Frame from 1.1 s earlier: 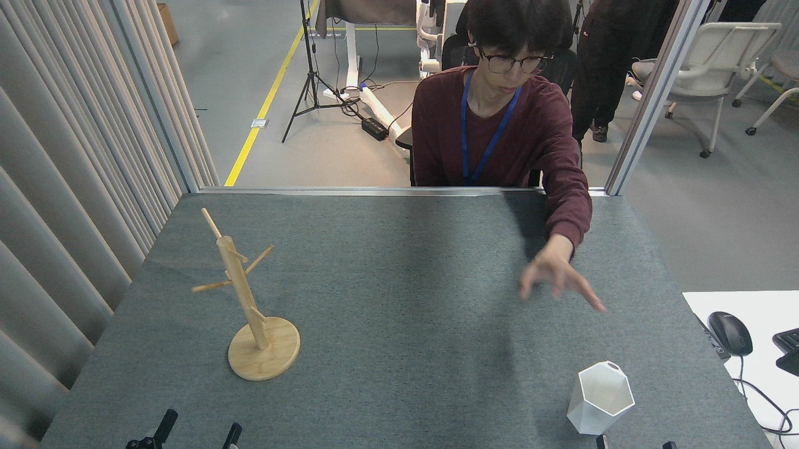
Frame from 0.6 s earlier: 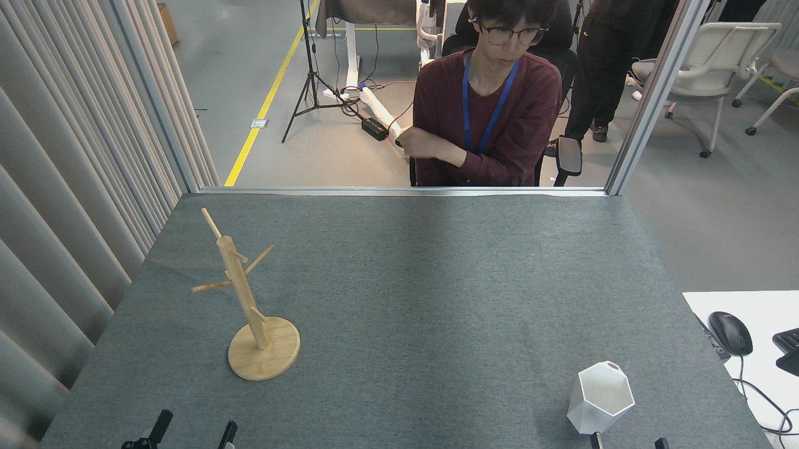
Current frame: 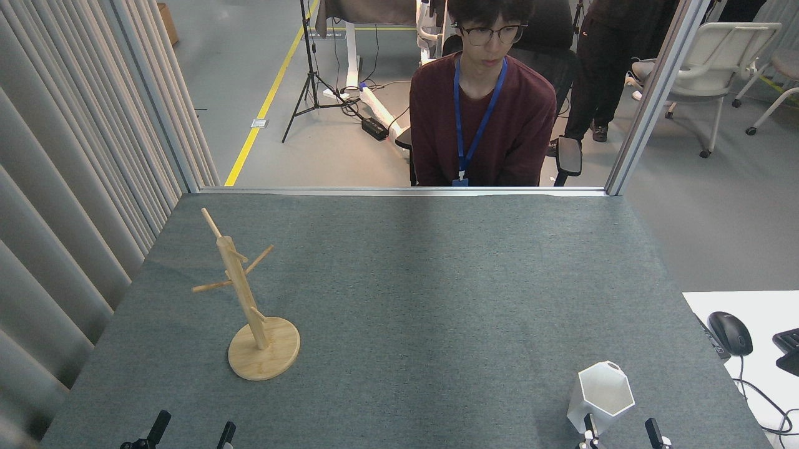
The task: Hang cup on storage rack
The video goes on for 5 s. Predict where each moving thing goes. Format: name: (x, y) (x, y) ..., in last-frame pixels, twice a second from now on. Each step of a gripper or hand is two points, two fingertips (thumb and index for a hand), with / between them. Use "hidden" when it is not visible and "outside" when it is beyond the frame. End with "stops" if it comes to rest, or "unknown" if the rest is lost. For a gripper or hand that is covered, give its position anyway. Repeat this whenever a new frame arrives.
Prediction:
white hexagonal cup: (601, 398) (601, 397) (604, 388) (549, 367) (419, 360) (387, 377) (370, 391) (371, 405) (371, 407) (372, 403) (364, 399)
human hand: outside outside outside outside outside outside outside (442, 83)/(431, 83) (454, 58)/(445, 53) stops
robot's left gripper: (170, 409)/(230, 418) (165, 410)/(225, 418) (162, 410)/(222, 418) (246, 410)/(300, 431) (329, 415)/outside (355, 395)/(403, 433) (362, 394)/(410, 432) (361, 392)/(409, 430) (366, 390)/(407, 422) (381, 391)/(400, 406) (380, 390)/(400, 406)
robot's right gripper: (645, 417)/(589, 415) (633, 399)/(579, 398) (608, 380)/(582, 380) (554, 333)/(527, 338) (416, 347)/(388, 362) (390, 360)/(362, 377) (369, 377)/(339, 397) (376, 387)/(346, 408) (376, 389)/(346, 409) (395, 387)/(337, 427) (401, 354)/(336, 396)

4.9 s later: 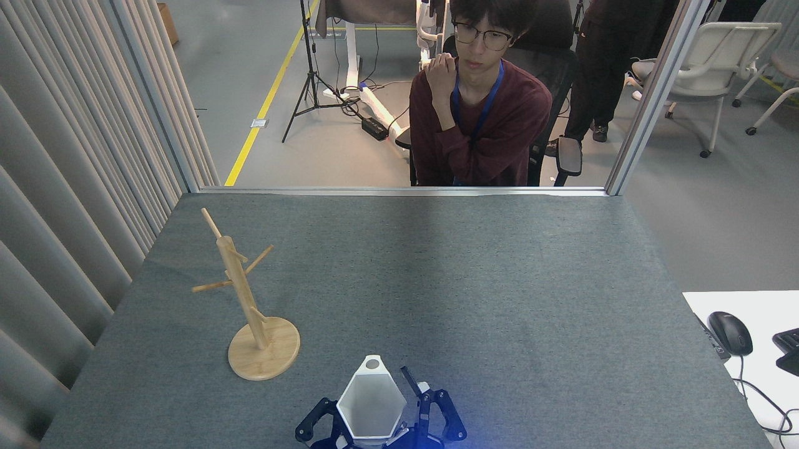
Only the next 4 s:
white hexagonal cup: (372, 402) (336, 392) (233, 365) (173, 339) (189, 325) (223, 310) (219, 313) (227, 316) (227, 317)
human hand: (453, 57)/(444, 52) (452, 57)/(443, 52) (452, 58)/(443, 53) (454, 60)/(447, 55) (457, 54)/(449, 49) (447, 63)/(439, 59) (461, 57)/(454, 52) (458, 52)/(451, 47) (466, 41)/(458, 36)
robot's left gripper: (381, 390)/(401, 406) (348, 381)/(368, 395) (212, 359)/(235, 367) (160, 327)/(185, 333) (177, 315)/(201, 322) (210, 298)/(234, 307) (203, 301)/(253, 323) (177, 365)/(234, 379) (163, 388)/(223, 396)
robot's right gripper: (396, 368)/(335, 409) (555, 357)/(498, 361) (586, 406)/(528, 413) (583, 406)/(525, 413) (580, 407)/(523, 415) (580, 407)/(522, 415) (580, 407)/(522, 415) (580, 407)/(523, 415) (599, 409)/(539, 415)

